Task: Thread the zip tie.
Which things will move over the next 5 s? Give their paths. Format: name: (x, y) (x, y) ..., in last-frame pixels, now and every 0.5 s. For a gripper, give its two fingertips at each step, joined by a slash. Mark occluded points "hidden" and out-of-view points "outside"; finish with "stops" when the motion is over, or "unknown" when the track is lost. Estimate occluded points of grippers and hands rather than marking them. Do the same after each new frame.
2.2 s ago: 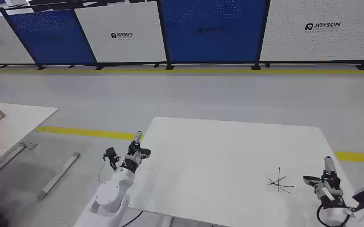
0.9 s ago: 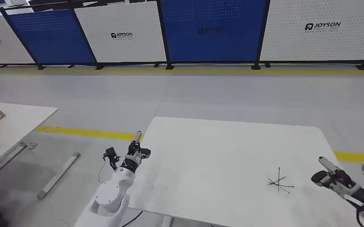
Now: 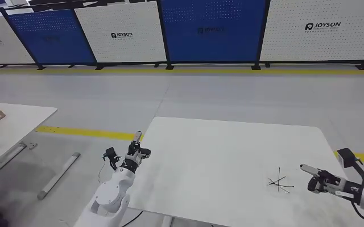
black zip tie: (282, 185) (282, 185) (282, 185) (282, 185) (282, 185) (282, 185) (282, 185) (281, 185) (281, 184) (283, 183) (291, 180)
robot's right gripper: (302, 166)/(308, 184) (300, 179)/(316, 190) (297, 181)/(317, 191) (283, 178)/(304, 188) (282, 178)/(303, 188) (285, 179)/(304, 191) (286, 182)/(295, 188) (288, 184)/(293, 188) (289, 185)/(291, 187) (295, 183)/(295, 183) (306, 184)/(306, 184)

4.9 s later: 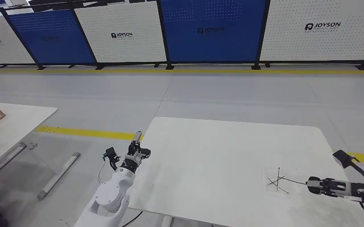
black zip tie: (292, 181) (288, 174) (283, 168) (276, 162) (265, 159) (255, 160) (246, 162) (244, 160) (243, 158) (241, 158) (236, 161)
robot's left gripper: (146, 149)/(140, 130) (146, 149)/(140, 130) (146, 149)/(140, 130) (146, 149)/(140, 130) (146, 149)/(140, 130) (146, 149)/(140, 130) (146, 149)/(140, 130) (164, 159)/(169, 140) stops
robot's right gripper: (306, 184)/(306, 184) (301, 177)/(301, 178) (297, 171)/(297, 171) (287, 164)/(287, 164) (281, 161)/(281, 161) (261, 163)/(261, 163) (258, 164)/(258, 164) (258, 164)/(258, 164) (255, 157)/(255, 157) (253, 159)/(253, 159) (246, 163)/(246, 163)

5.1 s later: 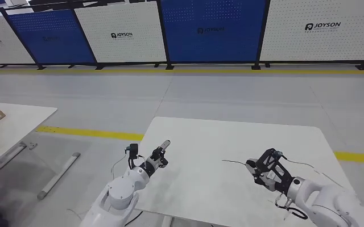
black zip tie: (235, 162) (235, 158) (235, 157) (233, 154) (229, 155) (226, 150) (225, 148) (225, 148) (224, 148) (220, 152) (219, 153)
robot's left gripper: (164, 158)/(170, 139) (164, 158)/(170, 139) (164, 158)/(170, 139) (164, 158)/(170, 139) (164, 158)/(170, 139) (164, 158)/(170, 139) (165, 157)/(169, 137) (180, 170)/(179, 145) (181, 171)/(180, 145) (194, 171)/(186, 141) (194, 171)/(185, 141)
robot's right gripper: (245, 164)/(245, 163) (245, 160)/(245, 160) (243, 159)/(244, 158) (240, 156)/(240, 156) (237, 158)/(237, 157) (234, 149)/(234, 149) (232, 150)/(232, 149) (232, 150)/(232, 149) (231, 149)/(232, 149) (224, 154)/(224, 153) (224, 154)/(224, 153)

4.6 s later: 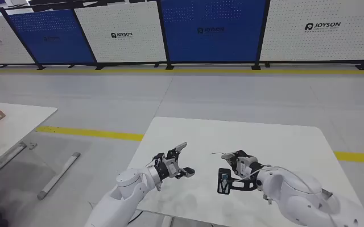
robot's left gripper: (194, 171)/(185, 141) (194, 171)/(186, 141) (194, 171)/(186, 141) (202, 168)/(193, 137) (202, 168)/(193, 137) (204, 166)/(194, 135) (209, 162)/(199, 132) (209, 162)/(199, 132) (209, 162)/(199, 132) (210, 163)/(200, 132) (213, 170)/(204, 138)

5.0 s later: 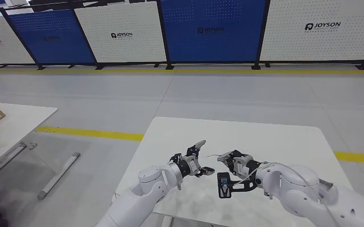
black zip tie: (214, 155) (214, 155) (214, 155) (214, 155) (215, 155) (215, 156) (214, 156) (211, 155) (208, 154) (202, 150) (199, 148)
robot's left gripper: (213, 170)/(204, 138) (215, 168)/(205, 136) (214, 167)/(205, 138) (213, 153)/(213, 153) (216, 159)/(213, 148) (215, 153)/(215, 153) (213, 153)/(213, 152) (212, 153)/(212, 153) (206, 147)/(206, 147) (209, 151)/(209, 151) (199, 145)/(199, 145)
robot's right gripper: (219, 155)/(219, 155) (220, 156)/(220, 155) (219, 156)/(219, 155) (219, 156)/(219, 155) (219, 156)/(219, 155) (219, 156)/(219, 155) (223, 165)/(223, 147) (228, 179)/(238, 142) (226, 178)/(241, 144) (221, 180)/(237, 148) (229, 169)/(245, 152)

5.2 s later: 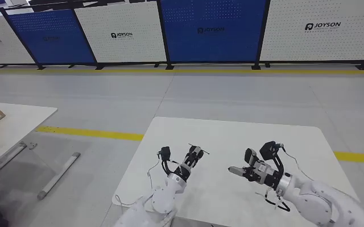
black zip tie: (199, 149) (197, 146) (198, 147) (198, 140) (195, 140) (194, 143) (192, 147) (192, 147) (194, 141) (194, 145) (192, 149)
robot's left gripper: (200, 146)/(200, 146) (199, 144)/(199, 144) (200, 144)/(200, 144) (198, 136)/(198, 136) (198, 136)/(198, 135) (191, 136)/(191, 136) (193, 144)/(193, 144) (193, 144)/(193, 144) (196, 139)/(196, 139) (194, 142)/(194, 141) (193, 147)/(193, 147)
robot's right gripper: (229, 169)/(245, 152) (229, 169)/(245, 152) (229, 169)/(245, 152) (229, 169)/(245, 152) (229, 169)/(245, 152) (229, 169)/(245, 152) (229, 169)/(245, 153) (255, 164)/(277, 148) stops

